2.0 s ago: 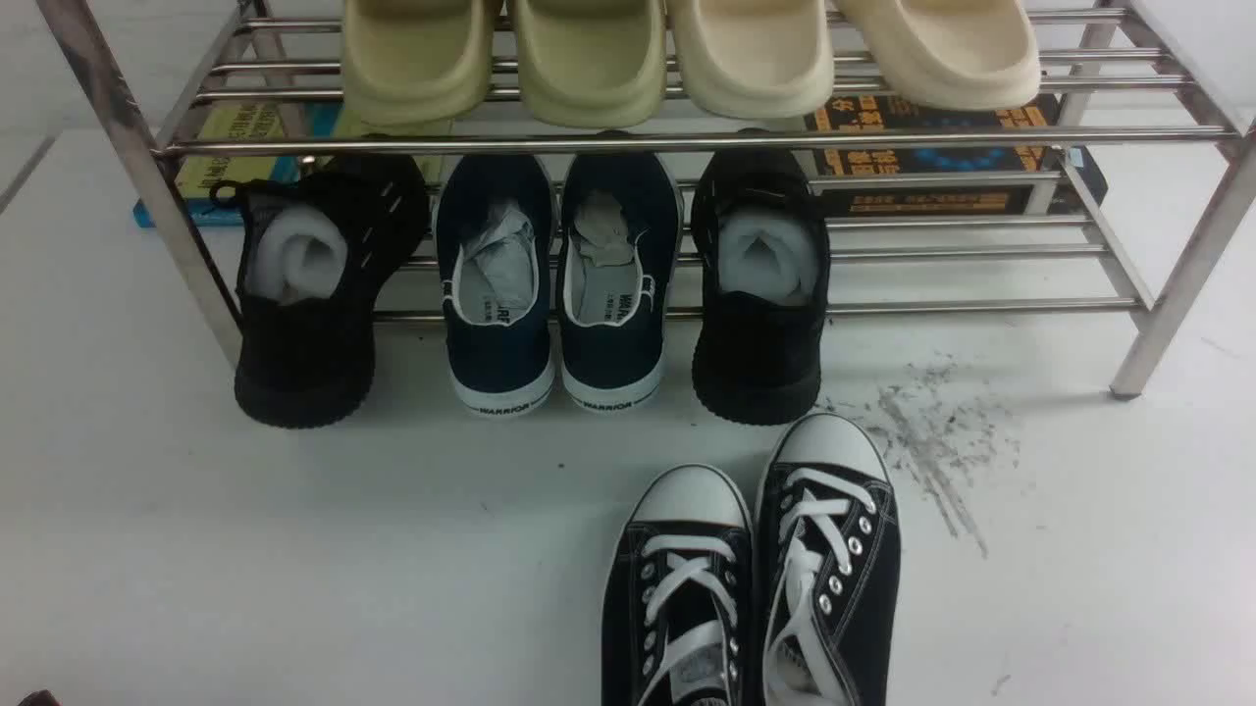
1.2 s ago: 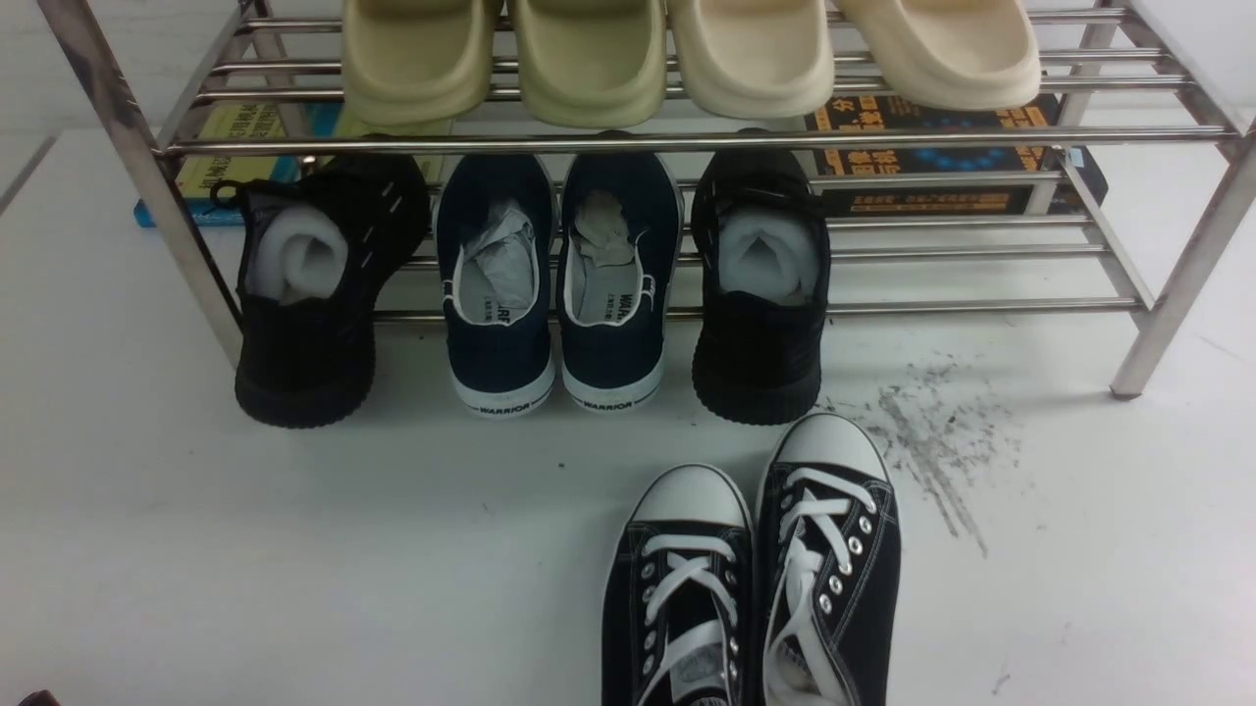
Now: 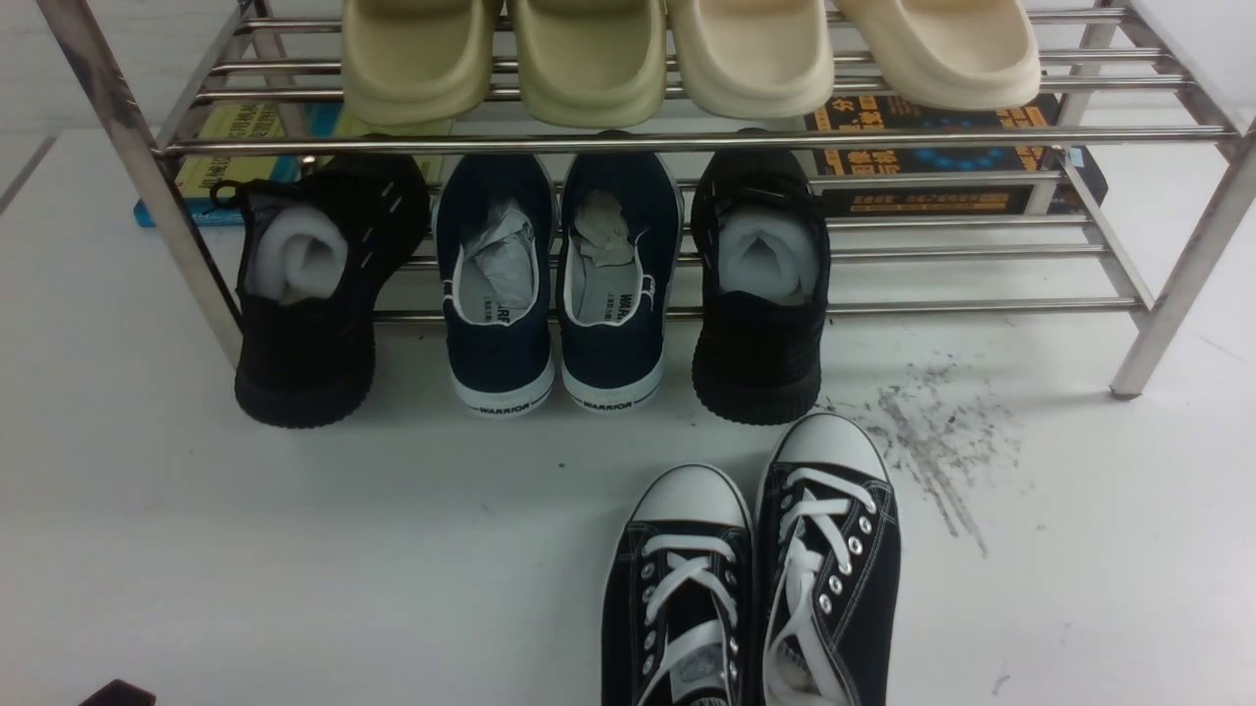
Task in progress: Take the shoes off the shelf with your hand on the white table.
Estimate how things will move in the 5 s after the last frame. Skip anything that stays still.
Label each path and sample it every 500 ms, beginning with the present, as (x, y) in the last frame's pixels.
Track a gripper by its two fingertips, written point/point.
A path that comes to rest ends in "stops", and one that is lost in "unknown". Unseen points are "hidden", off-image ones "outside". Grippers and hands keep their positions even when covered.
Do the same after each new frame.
navy slip-on shoe: (496, 280) (496, 280) (496, 280) (496, 280) (496, 280) (496, 280) (496, 280) (496, 280) (496, 291) (438, 309) (312, 346)
robot's left gripper: outside/(125, 704) (78, 693)/(93, 669) outside (306, 490)/(311, 489) (400, 331)/(452, 325) (389, 245)/(457, 235) (408, 301)/(471, 292) (419, 309)/(477, 297) (455, 303)/(462, 301) (382, 277)/(390, 274) (212, 286)/(223, 284)

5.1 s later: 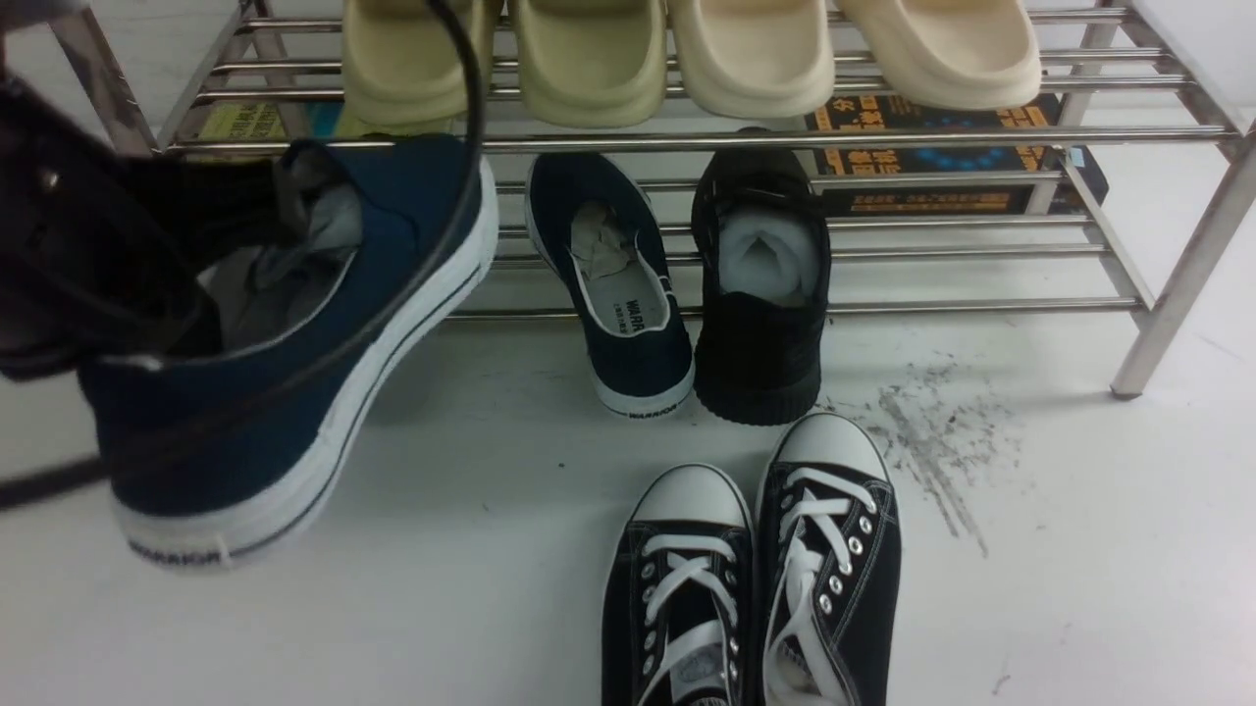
navy slip-on shoe: (286, 353) (301, 463) (316, 573) (347, 580) stops
robot's left gripper: (189, 321)/(200, 318) (242, 699)/(252, 695) (235, 651)/(243, 646) (269, 667)/(278, 663) outside/(295, 704) (206, 568)/(288, 550) (374, 421)/(424, 408) (551, 295)/(551, 295) (598, 287)/(635, 269) (578, 277)/(627, 261) (524, 284)/(587, 274)

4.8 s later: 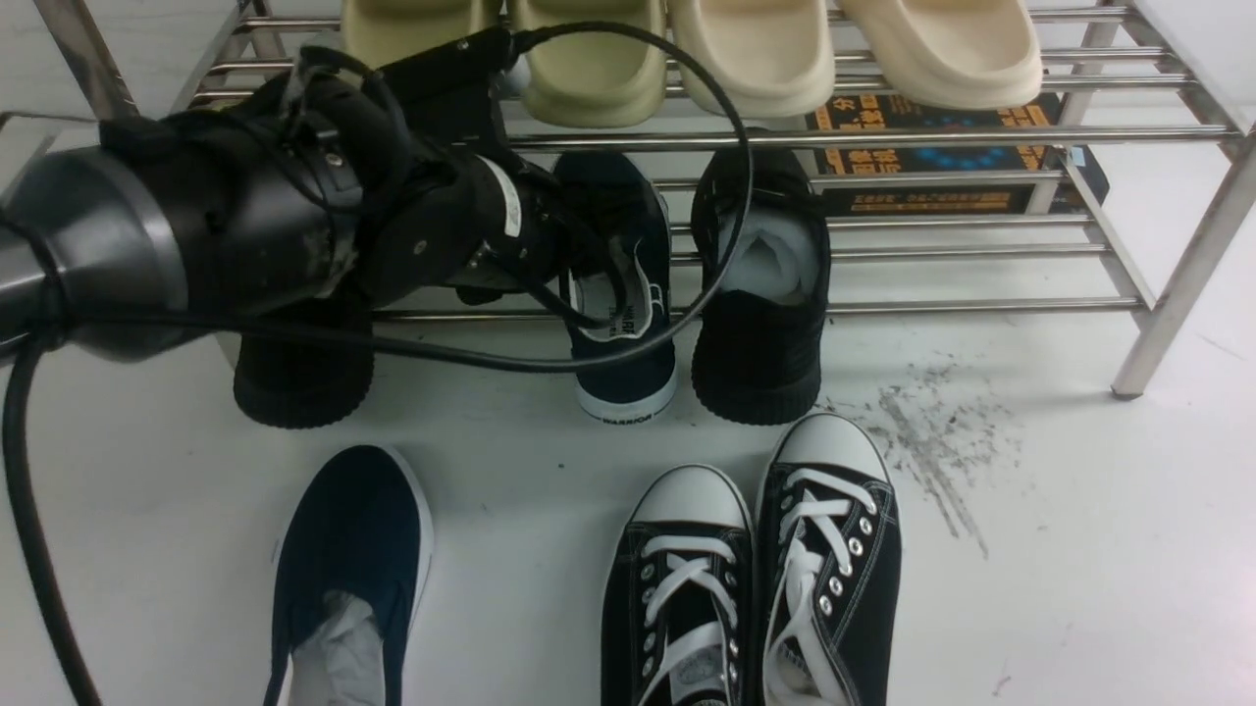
navy slip-on shoe: (614, 284) (611, 286) (593, 366) (565, 499) (529, 548) (517, 575) (515, 583) stops
robot's left gripper: (540, 256)/(602, 239) (542, 307)/(602, 304) (563, 318)/(567, 318) (514, 488)/(519, 488) (497, 599)/(502, 598) (480, 684)/(486, 682) (454, 682)/(521, 665) (373, 531)/(422, 529) (179, 644)/(179, 645) (191, 638)/(192, 638) (260, 664)/(264, 665)

